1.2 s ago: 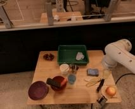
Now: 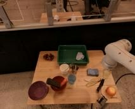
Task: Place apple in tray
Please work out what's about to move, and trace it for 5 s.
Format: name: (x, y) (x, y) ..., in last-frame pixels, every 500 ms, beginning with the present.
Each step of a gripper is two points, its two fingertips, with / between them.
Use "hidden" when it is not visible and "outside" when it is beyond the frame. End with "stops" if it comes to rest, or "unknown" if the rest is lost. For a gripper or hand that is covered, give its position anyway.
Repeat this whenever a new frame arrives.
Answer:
robot's right gripper: (104, 78)/(100, 63) (104, 78)/(100, 63) (104, 78)/(100, 63) (104, 79)/(100, 63) (113, 86)/(109, 70) (118, 94)/(115, 78) (113, 97)/(109, 81) (110, 99)/(105, 84) (113, 101)/(108, 85) (113, 101)/(108, 85) (110, 96)/(108, 89)

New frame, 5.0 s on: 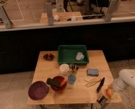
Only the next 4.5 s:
red-yellow apple: (111, 92) (110, 84) (108, 75) (102, 69) (97, 64) (93, 61) (89, 59) (77, 56) (69, 52) (64, 50)
robot's right gripper: (110, 96)/(108, 89) (108, 86)/(108, 85) (106, 75)/(106, 74) (105, 74)/(105, 73) (95, 64)/(95, 63) (93, 62)/(93, 61) (89, 60)/(89, 59) (76, 55)/(76, 55) (64, 50)/(65, 48) (62, 53)/(63, 46)

